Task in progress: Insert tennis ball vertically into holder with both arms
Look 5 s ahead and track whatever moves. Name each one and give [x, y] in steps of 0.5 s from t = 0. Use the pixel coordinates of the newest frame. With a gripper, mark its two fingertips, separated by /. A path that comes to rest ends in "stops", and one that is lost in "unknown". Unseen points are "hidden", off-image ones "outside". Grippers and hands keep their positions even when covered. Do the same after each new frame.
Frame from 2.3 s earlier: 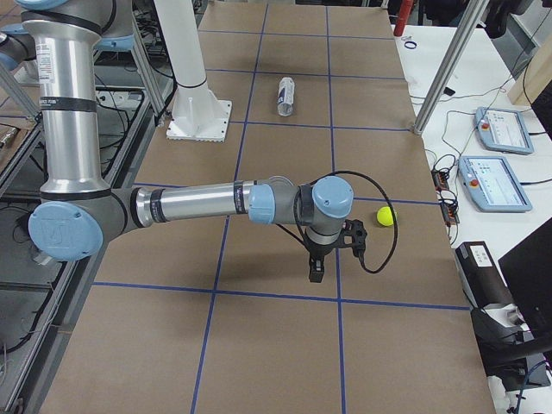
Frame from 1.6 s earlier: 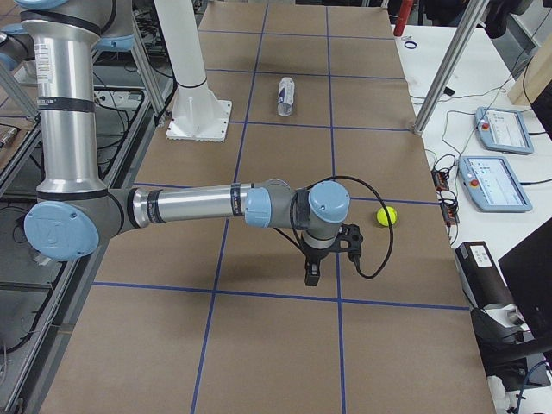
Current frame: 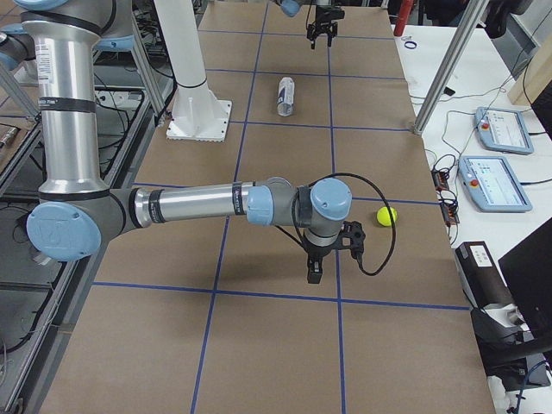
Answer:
robot's left gripper: [326, 52]/[310, 54] [311, 75]/[293, 76] [301, 90]/[283, 92] [298, 98]/[280, 99] [297, 103]/[279, 104] [295, 105]/[276, 105] [293, 106]/[275, 106] [289, 108]/[270, 107] stops

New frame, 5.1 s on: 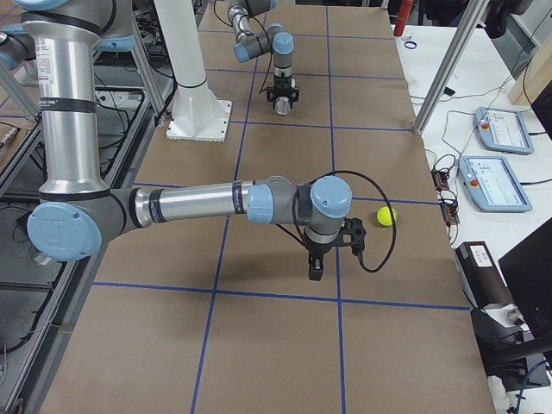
clear tennis ball can: [283, 96] [294, 92] [304, 88] [315, 86] [323, 90] [328, 91] [331, 91] [329, 93] [327, 96] stops
robot's left gripper: [290, 108]/[274, 108] [298, 102]/[282, 105] [314, 88]/[298, 95] [327, 68]/[314, 76] [335, 70]/[326, 77] [338, 71]/[330, 78] [339, 68]/[332, 75] [338, 69]/[331, 75] [334, 73]/[327, 79] stops
robot's right gripper: [312, 245]/[313, 274] [314, 241]/[315, 270] [316, 237]/[318, 267] stops

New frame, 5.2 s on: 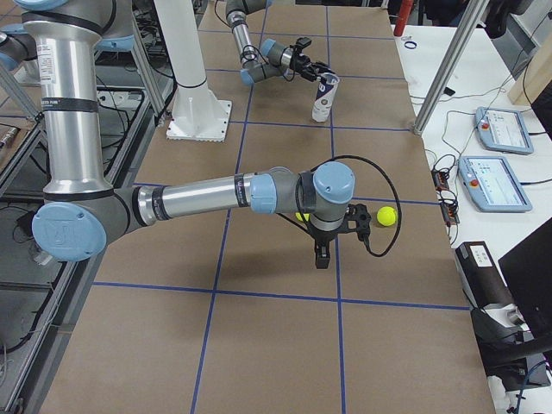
robot's left gripper: [333, 75]/[326, 82] [333, 76]/[326, 82] [332, 75]/[324, 83] [332, 75]/[323, 82] [332, 71]/[322, 78] [330, 61]/[319, 68] [323, 47]/[310, 56] [319, 58]/[305, 66] [313, 65]/[300, 72] [313, 72]/[299, 78] [313, 73]/[300, 79]
robot's right gripper: [318, 234]/[320, 263] [318, 234]/[320, 263] [318, 234]/[320, 263] [318, 234]/[320, 263] [318, 234]/[320, 264] [319, 231]/[321, 261] [326, 224]/[331, 253] [325, 221]/[330, 250] [320, 201]/[325, 226] [319, 194]/[323, 216] [314, 195]/[318, 215]

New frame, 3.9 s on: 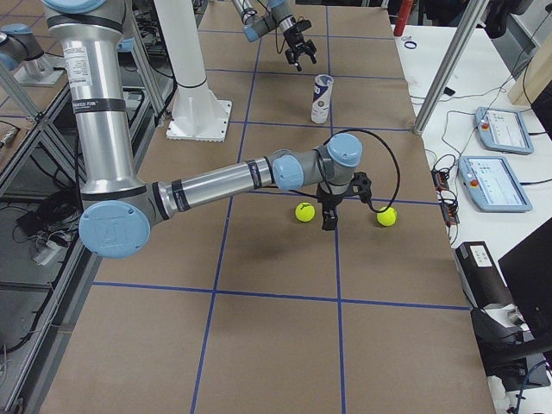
yellow tennis ball: [304, 212] [304, 212] [304, 212] [304, 212] [304, 212] [304, 212] [310, 205] [319, 195] [328, 183] [337, 170] [343, 160]
robot's left gripper: [314, 64]/[300, 72] [312, 71]/[299, 78] [313, 73]/[300, 79] [313, 73]/[300, 79] [313, 74]/[300, 80] [313, 73]/[300, 80] [313, 74]/[300, 80] [314, 75]/[300, 81] [317, 84]/[304, 91] [315, 93]/[303, 101] [315, 99]/[303, 107]
robot's right gripper: [321, 203]/[326, 228] [319, 195]/[323, 216] [315, 195]/[319, 215] [307, 197]/[311, 217] [303, 203]/[308, 222] [303, 205]/[307, 224] [304, 204]/[308, 221] [310, 194]/[314, 209] [330, 174]/[334, 189] [339, 161]/[343, 176] [342, 153]/[347, 168]

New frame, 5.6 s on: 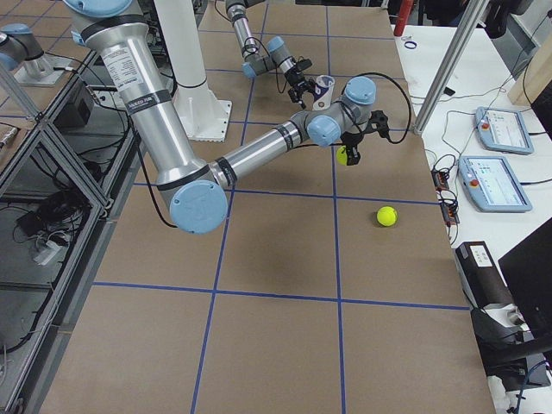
yellow tennis ball: [346, 155] [346, 155] [347, 154] [347, 153] [347, 153] [347, 153] [347, 150] [348, 147] [349, 126] [350, 105] [348, 87]
robot's left gripper: [317, 101]/[305, 109] [318, 100]/[305, 108] [320, 99]/[307, 107] [322, 97]/[310, 106] [324, 99]/[313, 109] [326, 100]/[315, 110] [328, 100]/[317, 110] [329, 102]/[318, 112] [329, 104]/[321, 111] stops
robot's right gripper: [345, 149]/[349, 164] [345, 148]/[350, 164] [345, 148]/[350, 163] [345, 147]/[350, 162] [345, 147]/[350, 163] [345, 147]/[350, 163] [346, 145]/[351, 160] [348, 139]/[352, 154] [352, 123]/[356, 138] [354, 96]/[357, 112] [348, 76]/[350, 91]

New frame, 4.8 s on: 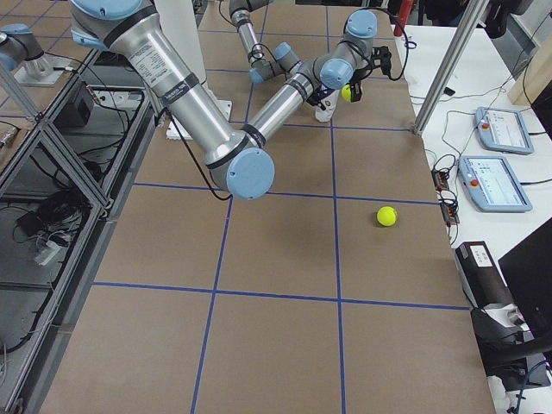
yellow tennis ball: [350, 92] [345, 80] [341, 71] [338, 68] [337, 69] [337, 71] [336, 73] [334, 77] [330, 91] [326, 104] [323, 112]
robot's right gripper: [350, 83]/[353, 99] [345, 69]/[347, 84] [341, 62]/[343, 77] [338, 62]/[340, 75] [339, 63]/[342, 75] [337, 66]/[339, 79] stops

